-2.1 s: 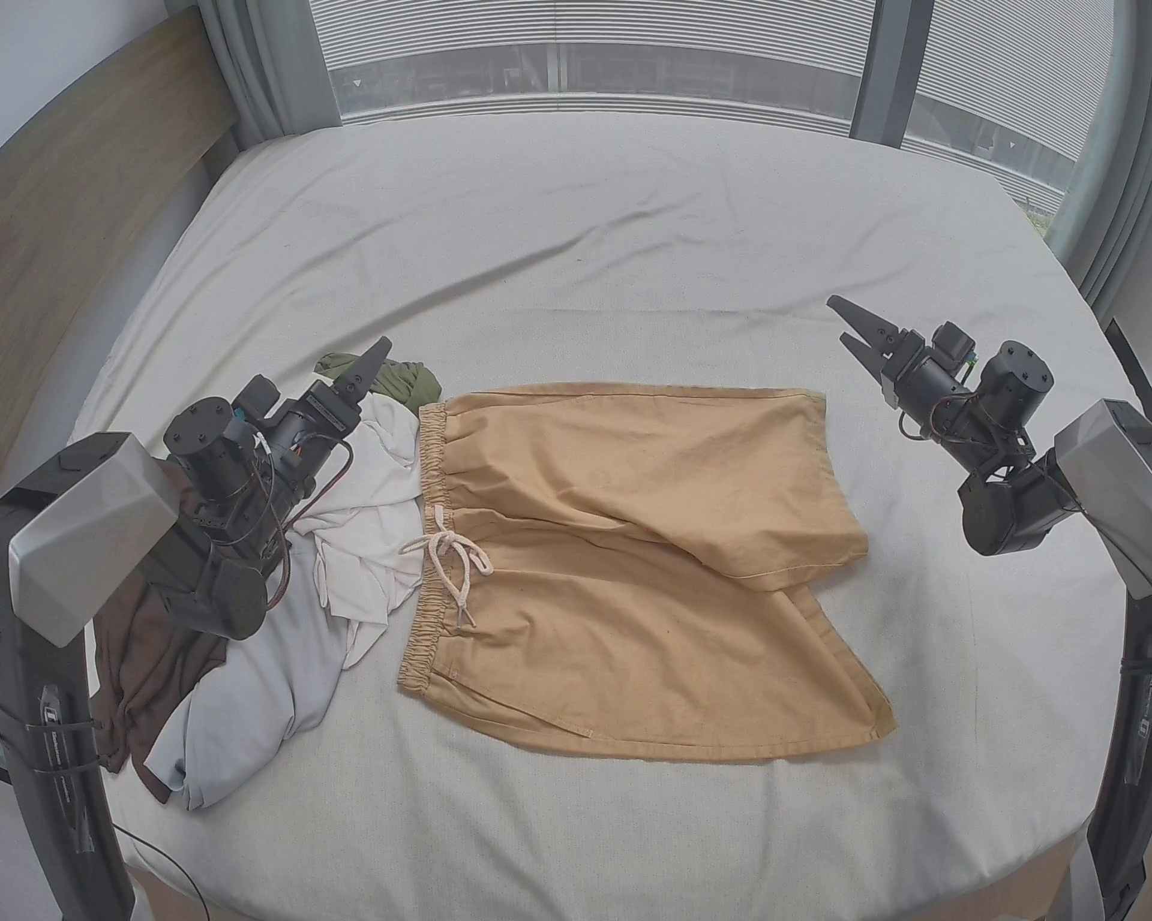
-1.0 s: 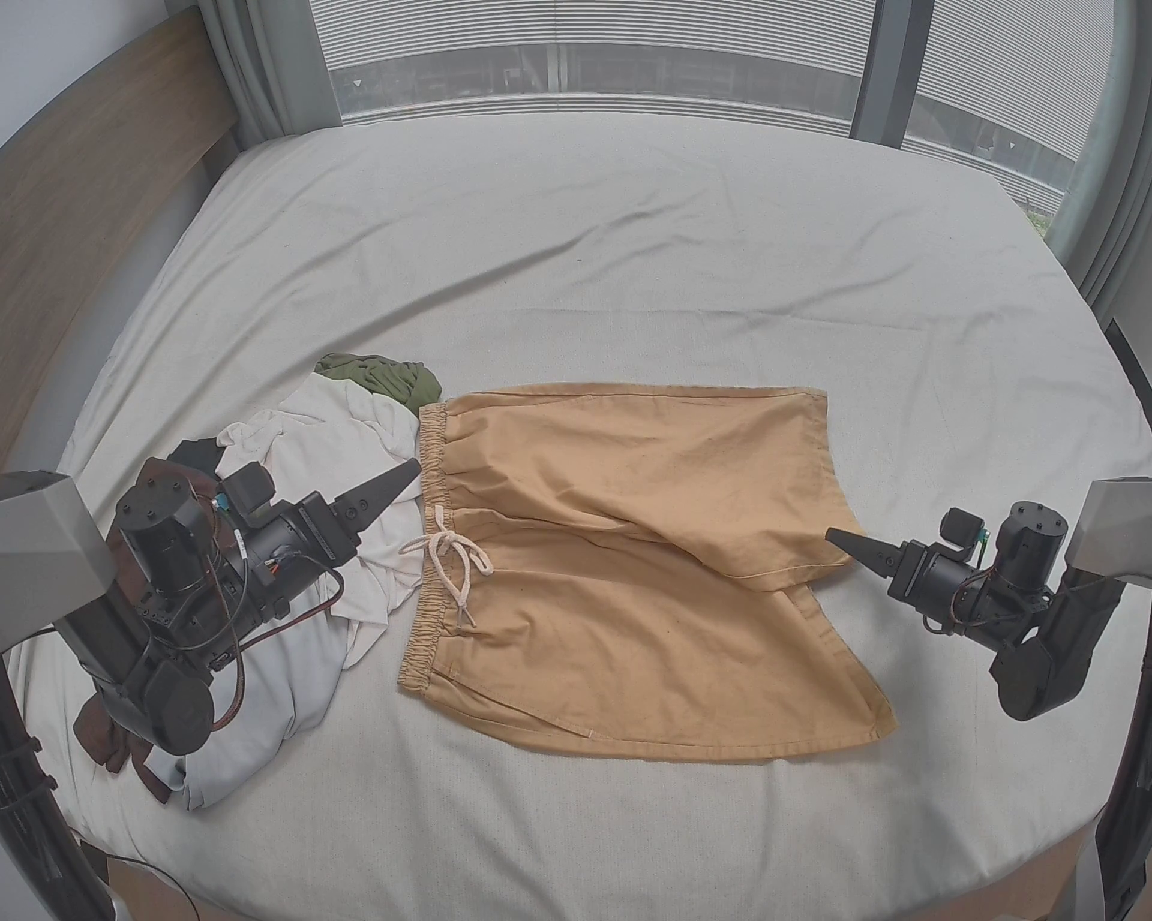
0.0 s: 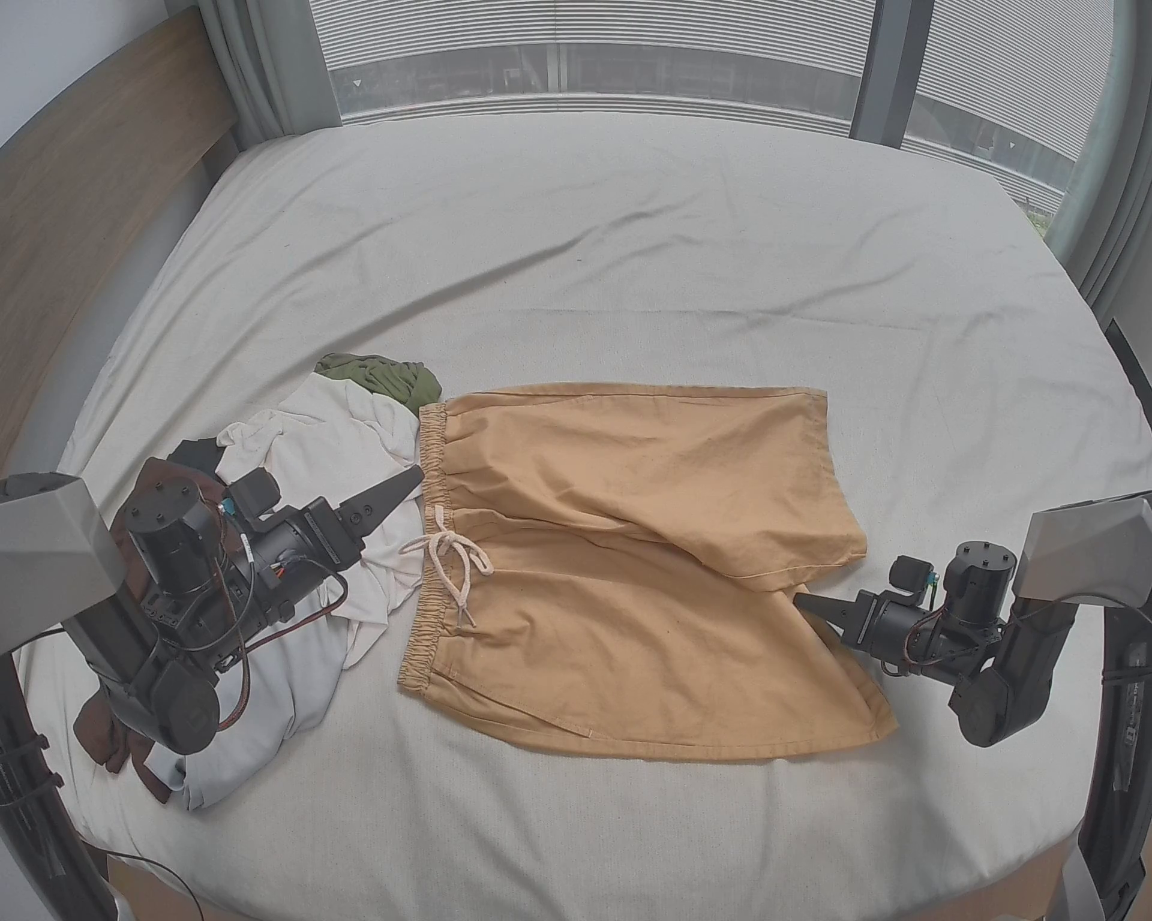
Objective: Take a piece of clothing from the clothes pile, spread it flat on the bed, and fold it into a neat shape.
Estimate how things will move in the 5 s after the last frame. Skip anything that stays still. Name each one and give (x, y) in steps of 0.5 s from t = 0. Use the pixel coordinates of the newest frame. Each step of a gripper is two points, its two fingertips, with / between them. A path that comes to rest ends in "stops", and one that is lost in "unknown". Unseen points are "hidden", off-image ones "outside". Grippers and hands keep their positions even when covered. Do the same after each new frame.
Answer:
robot's left gripper: (370, 496)/(416, 473) (371, 497)/(417, 474) (370, 498)/(417, 475) (369, 507)/(416, 485) (367, 523)/(415, 504) (368, 525)/(417, 506) (368, 523)/(417, 503) (368, 525)/(417, 505) (368, 545)/(419, 533) (373, 627)/(428, 628) (383, 677)/(440, 683)
robot's right gripper: (799, 594)/(800, 595) (823, 592)/(825, 593) (846, 598)/(847, 599) (860, 613)/(862, 613) (867, 608)/(869, 609) (836, 579)/(875, 583) (826, 580)/(836, 581) (852, 561)/(854, 561) (857, 553)/(861, 554) (859, 495)/(901, 504) (863, 478)/(905, 487)

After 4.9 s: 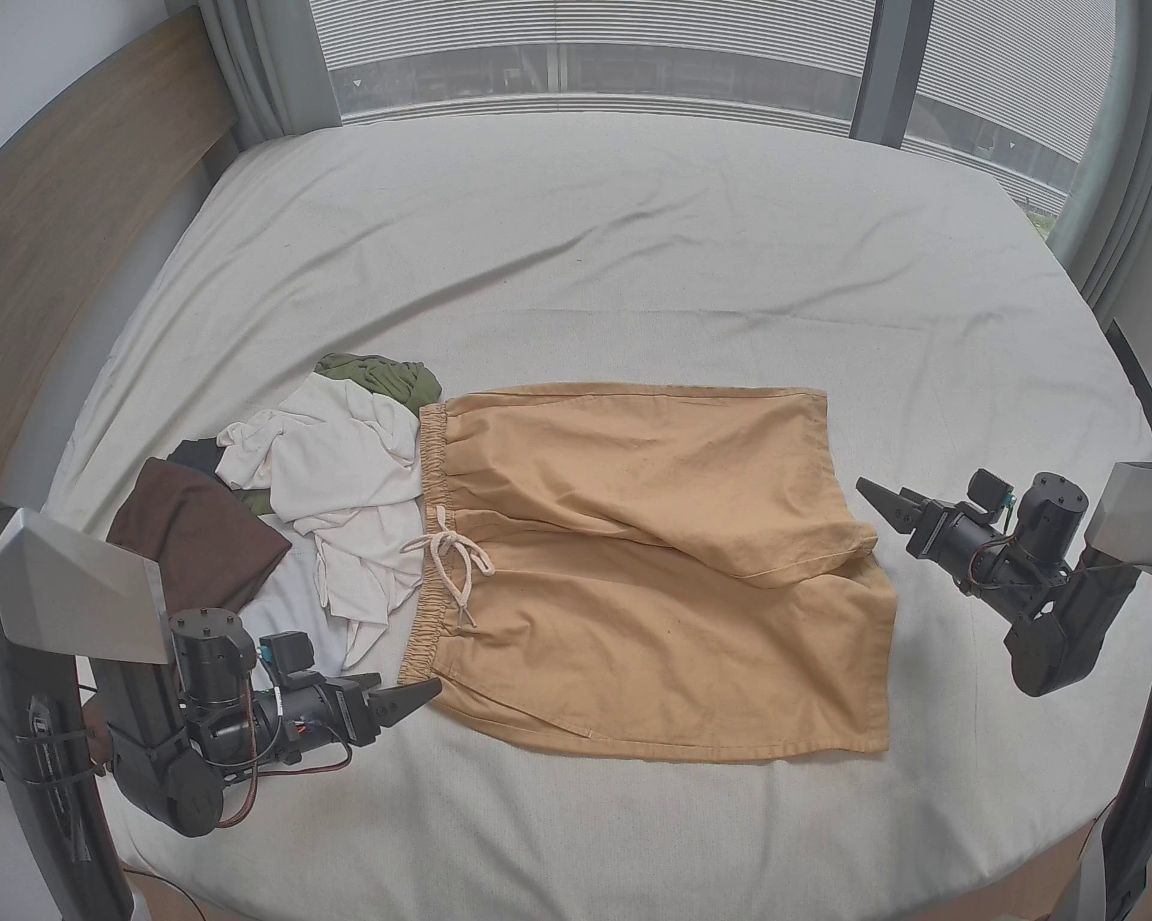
tan drawstring shorts: (646, 572) (646, 572) (646, 572) (646, 572) (646, 572) (646, 572) (646, 572) (645, 579) (642, 592) stops
robot's left gripper: (380, 677)/(438, 685) (405, 670)/(458, 663) (416, 671)/(453, 667) (426, 670)/(430, 669) (426, 669)/(431, 669) (425, 670)/(430, 669) (424, 668)/(428, 667) (415, 681)/(419, 681) (396, 727)/(400, 728) (395, 764)/(400, 766) (394, 776)/(399, 778)
robot's right gripper: (863, 479)/(905, 488) (864, 478)/(905, 487) (864, 484)/(907, 493) (854, 594)/(904, 586) (853, 706)/(906, 688) (830, 743)/(882, 729) (850, 732)/(865, 729) (856, 742)/(859, 741) (854, 756)/(857, 755) (858, 787)/(860, 785) (859, 783)/(862, 782)

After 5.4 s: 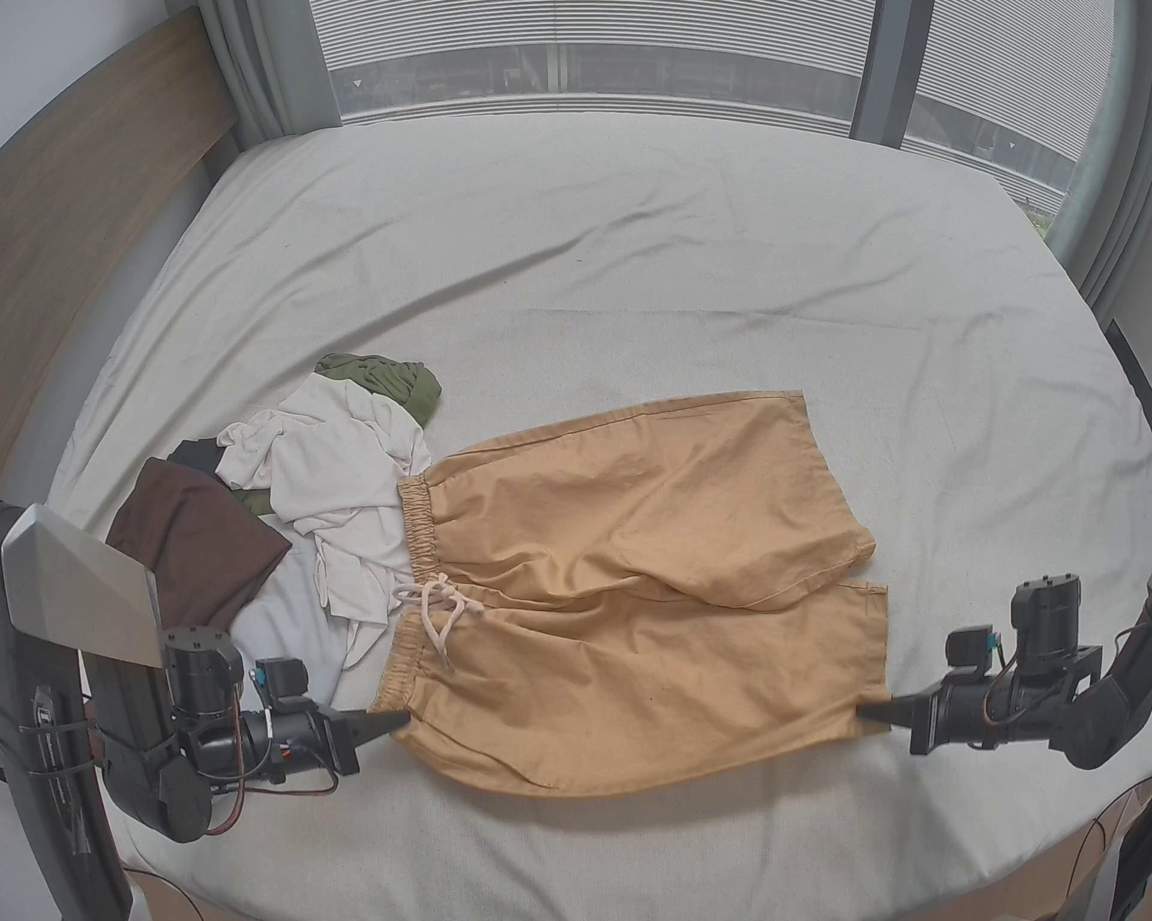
tan drawstring shorts: (641, 599) (650, 547) (653, 525) (653, 522) (653, 516) (654, 508) (656, 500) (658, 492) (652, 489) (648, 493) (635, 504)
robot's left gripper: (403, 705)/(407, 706) (406, 569)/(409, 568) (401, 525)/(405, 523) (402, 524)/(406, 521) (399, 511)/(403, 509) (395, 497)/(399, 495) (397, 493)/(400, 490) (393, 485)/(396, 483) (389, 470)/(393, 467) (394, 476)/(398, 473) (356, 481)/(399, 435)
robot's right gripper: (860, 691)/(863, 690) (871, 544)/(873, 544) (878, 495)/(880, 495) (873, 485)/(875, 486) (875, 460)/(877, 461) (875, 420)/(877, 420) (869, 384)/(871, 384) (866, 356)/(868, 357) (848, 360)/(850, 361) (839, 368)/(841, 368) (828, 317)/(866, 338)

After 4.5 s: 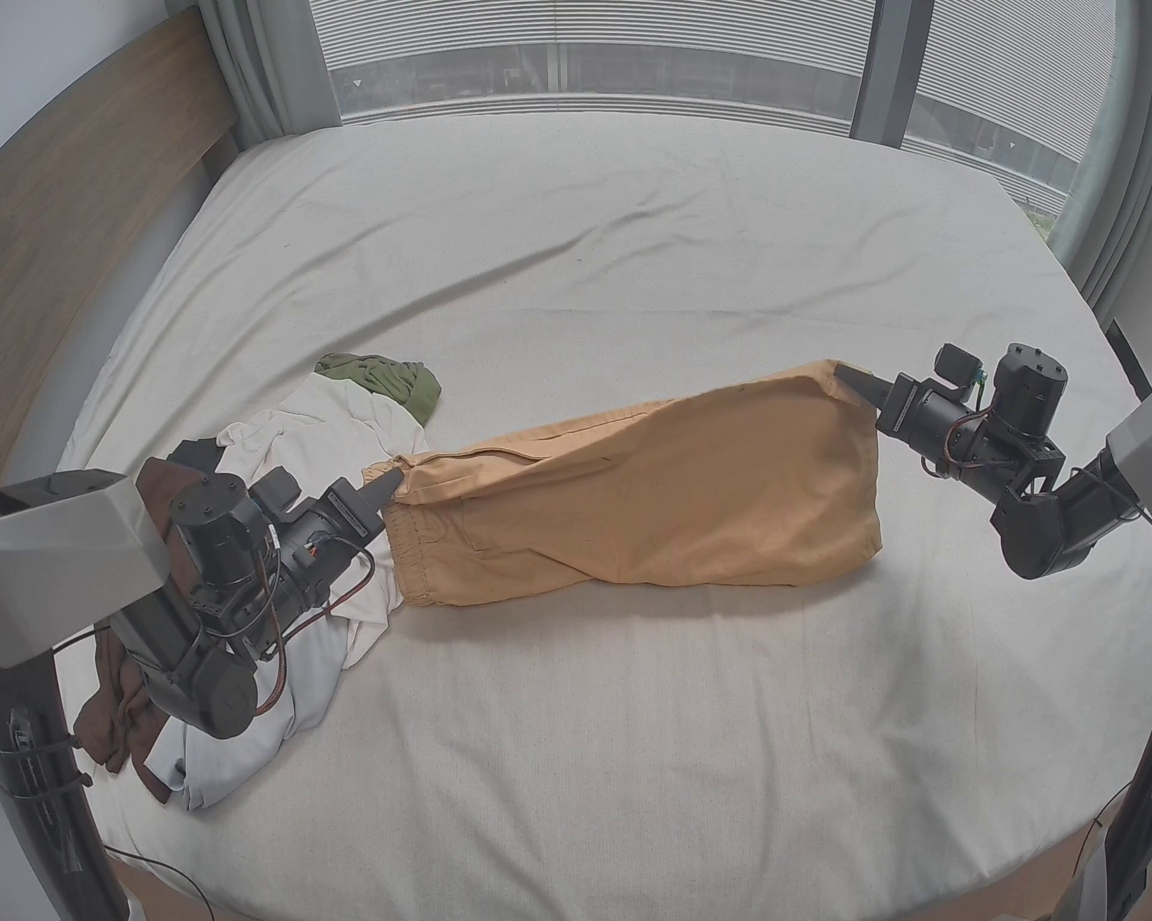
tan drawstring shorts: (648, 493) (635, 504) (635, 504) (635, 504) (635, 504) (635, 504) (635, 504) (635, 504) (635, 504) (650, 524) (664, 544)
robot's left gripper: (394, 476)/(398, 473) (356, 481)/(399, 435) (353, 475)/(395, 430) (369, 516)/(425, 498) (382, 534)/(441, 521) (391, 547)/(454, 541) (394, 549)/(458, 543) (390, 546)/(454, 539) (391, 545)/(454, 538) (387, 542)/(449, 534) (380, 539)/(442, 530)
robot's right gripper: (839, 368)/(841, 368) (828, 317)/(866, 338) (857, 405)/(890, 433) (853, 496)/(891, 525) (846, 575)/(892, 597) (829, 558)/(874, 592) (813, 544)/(855, 579) (792, 524)/(833, 556) (768, 521)/(809, 551) (788, 544)/(790, 546) (818, 586)/(821, 586)

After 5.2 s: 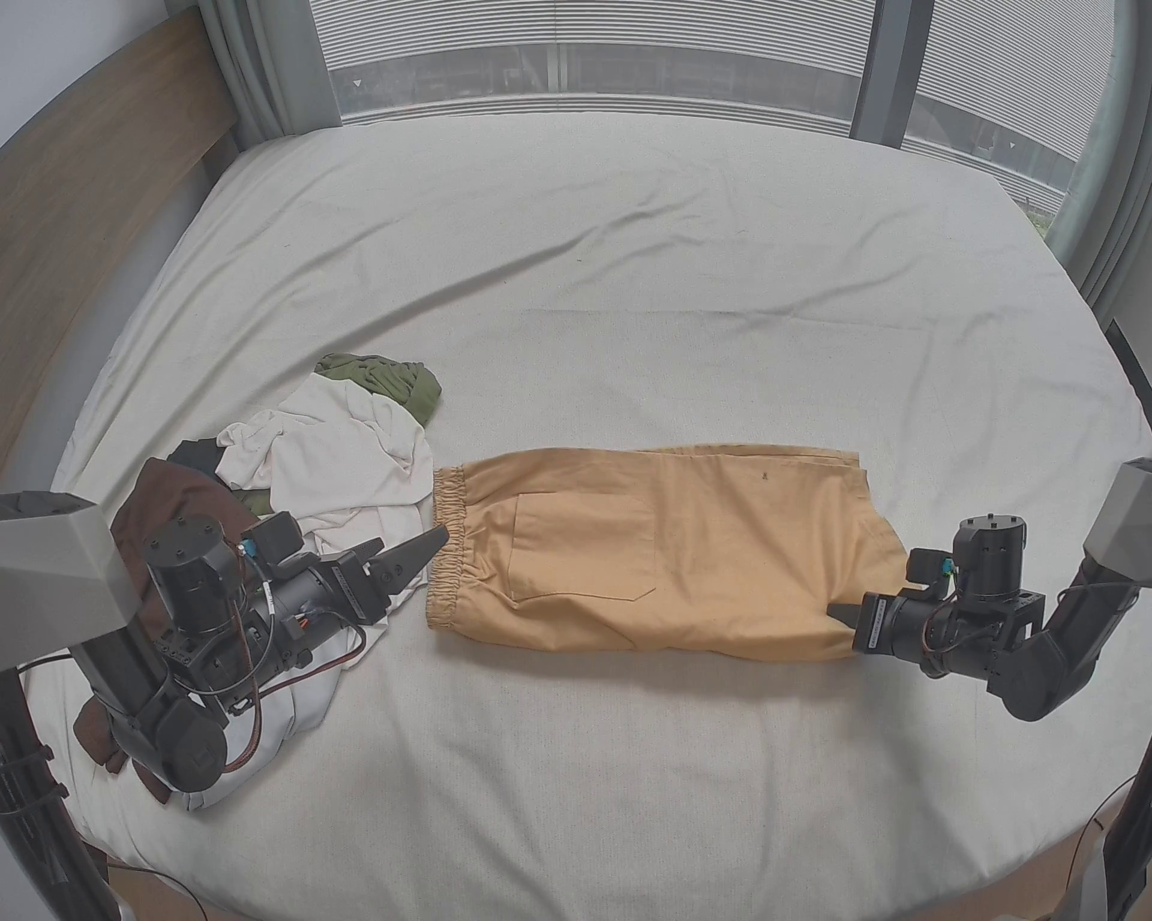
tan drawstring shorts: (670, 552) (688, 578) (691, 585) (691, 585) (691, 585) (691, 585) (690, 585) (676, 586) (612, 600) (595, 603) (621, 605)
robot's left gripper: (380, 542)/(442, 532) (388, 560)/(450, 553) (392, 570)/(454, 564) (415, 604)/(479, 600) (443, 635)/(503, 624) (475, 610)/(522, 577) (484, 592)/(525, 557) (464, 580)/(472, 573) (378, 587)/(386, 580) (389, 583)/(394, 579) (473, 577)/(481, 575)
robot's right gripper: (835, 614)/(839, 614) (857, 633)/(865, 633) (823, 718)/(886, 705) (789, 768)/(847, 740) (790, 733)/(845, 698) (790, 720)/(845, 686) (790, 719)/(845, 684) (790, 719)/(845, 684) (789, 714)/(844, 680) (790, 705)/(844, 674) (792, 681)/(845, 650)

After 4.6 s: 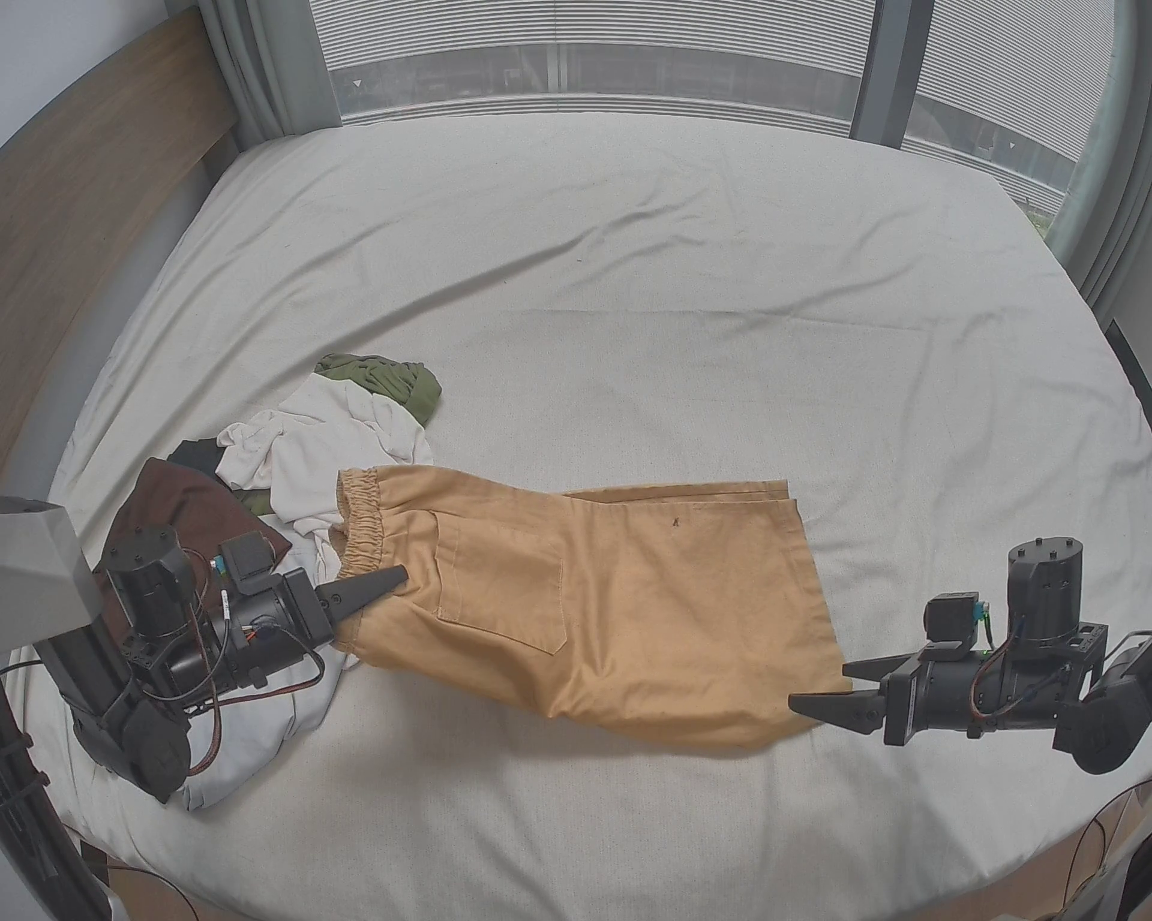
tan drawstring shorts: (594, 603) (628, 606) (659, 608) (683, 608) (690, 609) (696, 610) (699, 611) stops
robot's left gripper: (403, 575)/(408, 571) (495, 577)/(504, 575) (573, 577)/(583, 576) (645, 590)/(657, 589) (700, 593)/(713, 592) (731, 590)/(745, 590) (708, 583)/(790, 577) (578, 546)/(654, 532) (449, 547)/(514, 545) (437, 553)/(499, 550) (442, 557)/(503, 555)
robot's right gripper: (793, 693)/(846, 662) (792, 673)/(845, 642) (789, 604)/(840, 588) (791, 573)/(840, 562) (796, 543)/(845, 537) (805, 523)/(852, 523) (804, 527)/(852, 526) (797, 549)/(848, 549) (783, 630)/(838, 630) (754, 644)/(808, 650) (753, 652)/(784, 655)

